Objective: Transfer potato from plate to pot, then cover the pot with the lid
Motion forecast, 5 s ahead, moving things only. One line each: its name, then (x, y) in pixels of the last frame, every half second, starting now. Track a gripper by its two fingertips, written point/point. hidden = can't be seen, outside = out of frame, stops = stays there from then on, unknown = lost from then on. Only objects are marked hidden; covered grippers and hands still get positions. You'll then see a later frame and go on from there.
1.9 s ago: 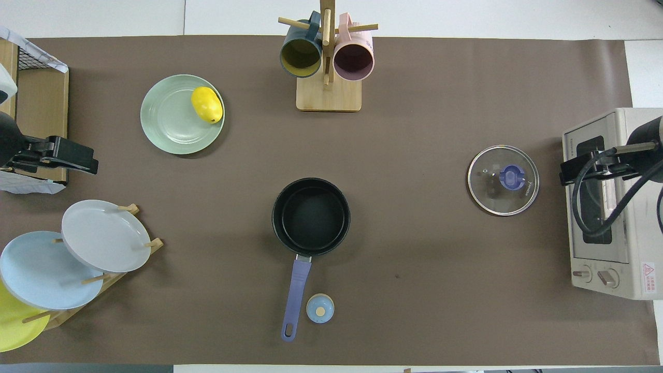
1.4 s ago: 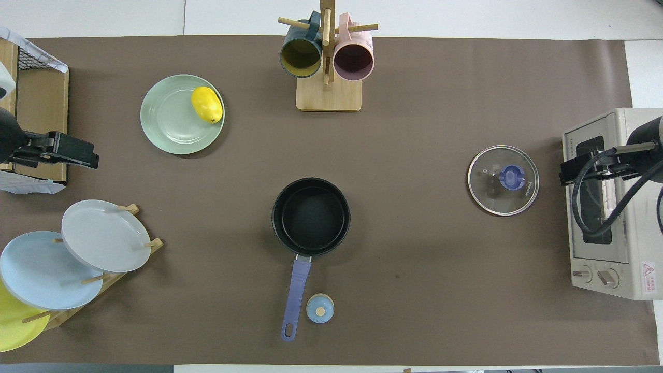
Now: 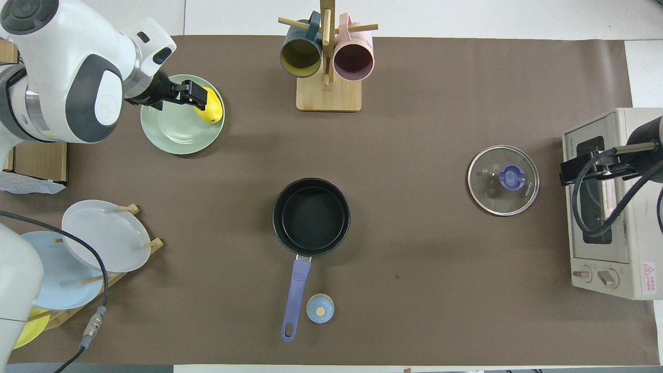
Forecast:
yellow potato: (207, 105) (207, 105) (207, 105) (207, 105) (207, 105) (207, 105) (207, 105) (207, 105) (202, 111) (203, 140) (276, 197)
robot's left gripper: (209, 100)/(171, 103) (216, 100)/(181, 107) (217, 103)/(183, 114) (219, 97)/(186, 111) (222, 98)/(189, 112) (220, 98)/(191, 111) (218, 97)/(190, 109) (216, 98)/(195, 107) (192, 94)/(170, 103) (222, 133)/(193, 144) (309, 203)/(283, 211)

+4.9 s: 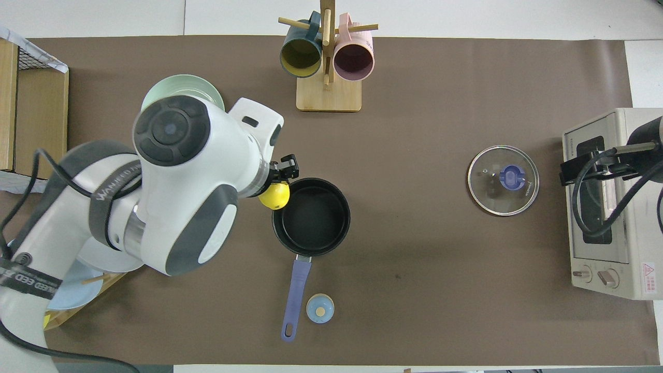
yellow potato: (271, 192) (291, 213) (310, 235) (315, 235) (315, 234) (308, 229) (300, 227) stops
robot's left gripper: (300, 192)/(273, 201) (320, 218)/(295, 225) (326, 227)/(301, 233) (328, 226)/(304, 232) (329, 225)/(305, 229) (325, 215)/(288, 221) (249, 157)/(203, 165) (144, 149)/(92, 154) (124, 171)/(69, 176) (96, 158)/(38, 166) (104, 161)/(46, 167)
robot's right gripper: (624, 172)/(566, 178) (624, 172)/(566, 178) (624, 172)/(566, 178) (624, 172)/(566, 178) (624, 172)/(566, 178) (625, 172)/(567, 177) (618, 165)/(561, 172) (560, 153)/(514, 161) (525, 158)/(490, 173) (529, 164)/(497, 182) (526, 167)/(492, 182)

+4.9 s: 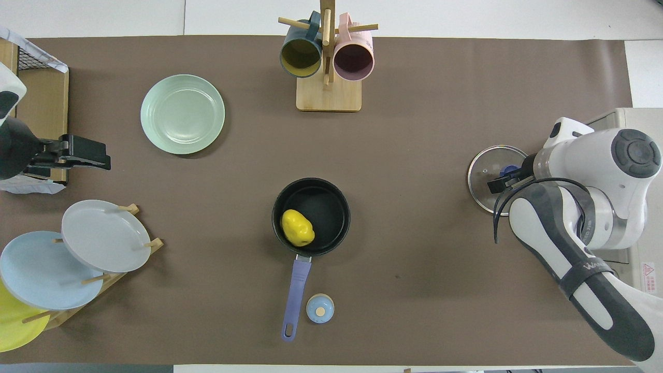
glass lid with blue knob: (503, 180) (503, 180) (504, 180) (507, 179) (492, 175) (420, 182) (339, 218) hidden (309, 221) stops
robot's right gripper: (526, 168)/(493, 183) (527, 170)/(494, 184) (519, 173)/(497, 183) (518, 176)/(499, 184) (503, 167)/(482, 175) (417, 182)/(391, 186) (339, 221)/(313, 221) (322, 229)/(298, 230) (318, 223)/(294, 224) stops

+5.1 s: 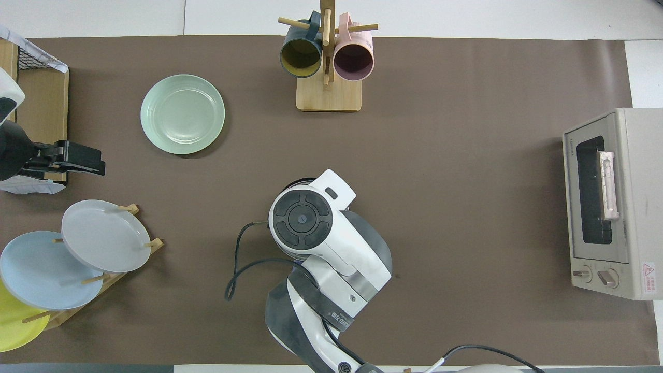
robot's right gripper: (320, 222)/(296, 222) (320, 219)/(294, 220) (319, 219)/(296, 220) (321, 217)/(299, 219) (323, 217)/(296, 218) (353, 192)/(309, 191) (448, 159)/(396, 161) (571, 158)/(514, 169) (606, 166)/(549, 174) (629, 171)/(572, 175) (630, 170)/(573, 174)

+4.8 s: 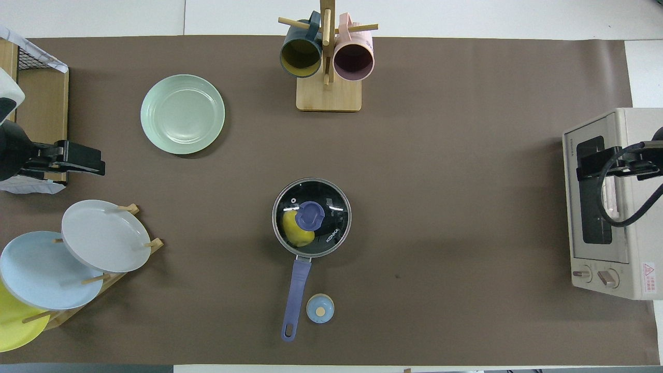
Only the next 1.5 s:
robot's right gripper: (639, 171)/(582, 173) (621, 173)/(564, 178) stops

